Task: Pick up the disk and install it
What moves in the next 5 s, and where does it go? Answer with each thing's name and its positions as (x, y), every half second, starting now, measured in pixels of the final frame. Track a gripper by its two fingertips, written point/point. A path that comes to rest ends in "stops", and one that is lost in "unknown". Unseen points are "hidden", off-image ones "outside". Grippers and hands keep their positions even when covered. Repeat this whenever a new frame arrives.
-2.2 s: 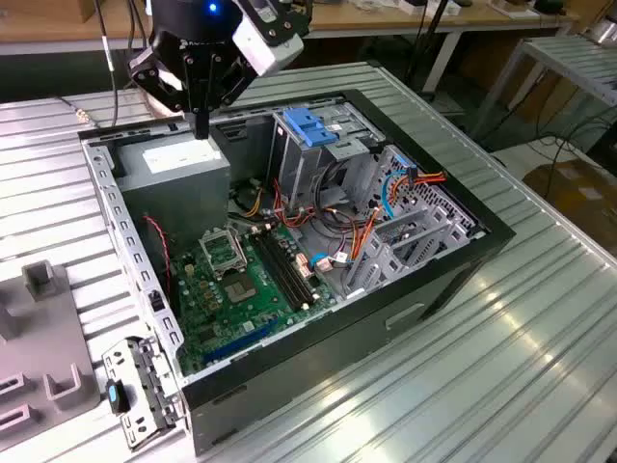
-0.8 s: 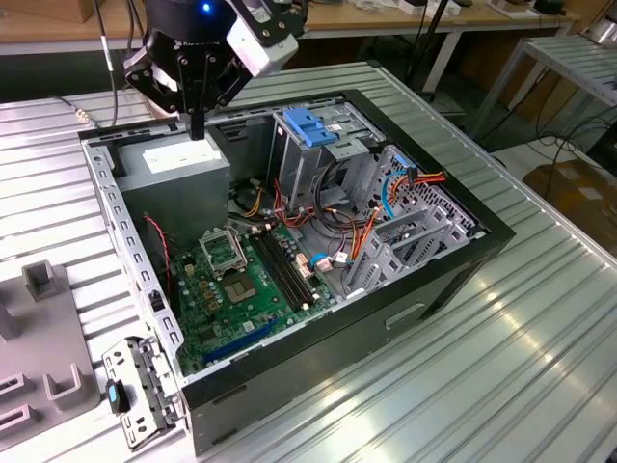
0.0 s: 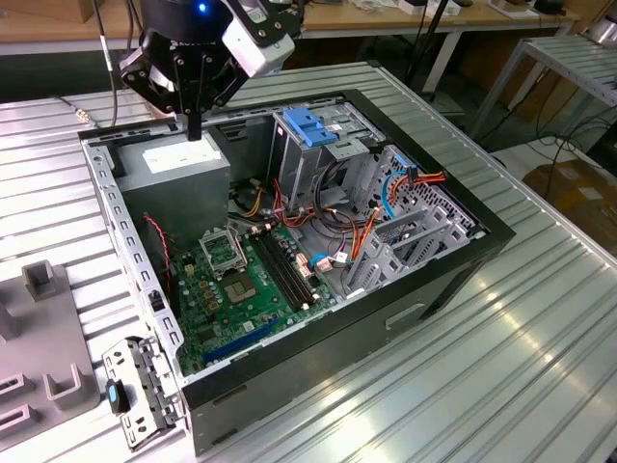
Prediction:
gripper: (199, 140)/(198, 141) (195, 141)/(195, 141) (193, 141)/(193, 142) (192, 142)/(191, 142) (190, 142)/(189, 142) (187, 143)/(187, 143) (185, 143)/(184, 143) (183, 144)/(182, 144) (181, 144)/(180, 144) stops

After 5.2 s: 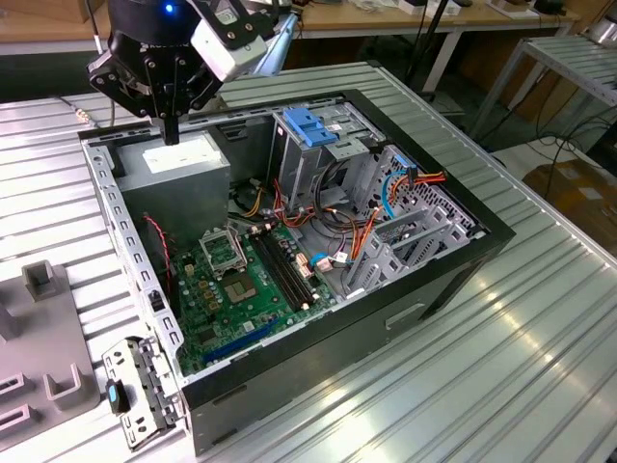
gripper: (177, 145)/(176, 145) (174, 146)/(174, 146) (172, 146)/(172, 146) (170, 147)/(169, 147) (168, 147)/(167, 147) (165, 148)/(164, 148) (161, 148)/(160, 149) (158, 149)/(157, 149) (151, 150)/(151, 151) (147, 151)/(147, 151) (142, 153)/(141, 153)

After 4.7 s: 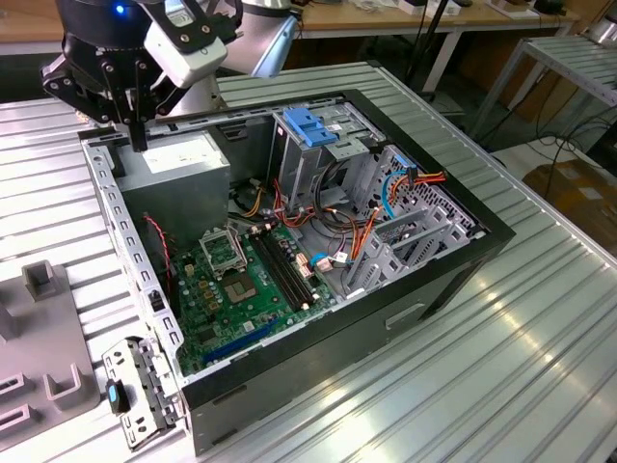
gripper: (145, 152)/(144, 152) (140, 153)/(140, 153) (136, 152)/(135, 152) (131, 151)/(130, 151) (126, 151)/(126, 151) (121, 152)/(120, 152) (116, 153)/(115, 153) (110, 154)/(110, 154) (101, 155)/(101, 155) (94, 156)/(94, 156) (85, 158)/(84, 158)

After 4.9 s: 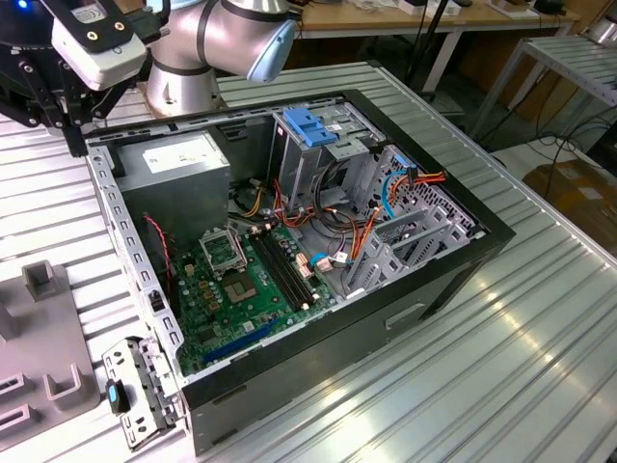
gripper: (87, 158)/(86, 158) (79, 159)/(79, 159) (70, 161)/(69, 161) (59, 163)/(58, 163) (51, 164)/(50, 164) (43, 165)/(42, 165) (34, 166)/(33, 167) (24, 165)/(23, 165) outside outside outside

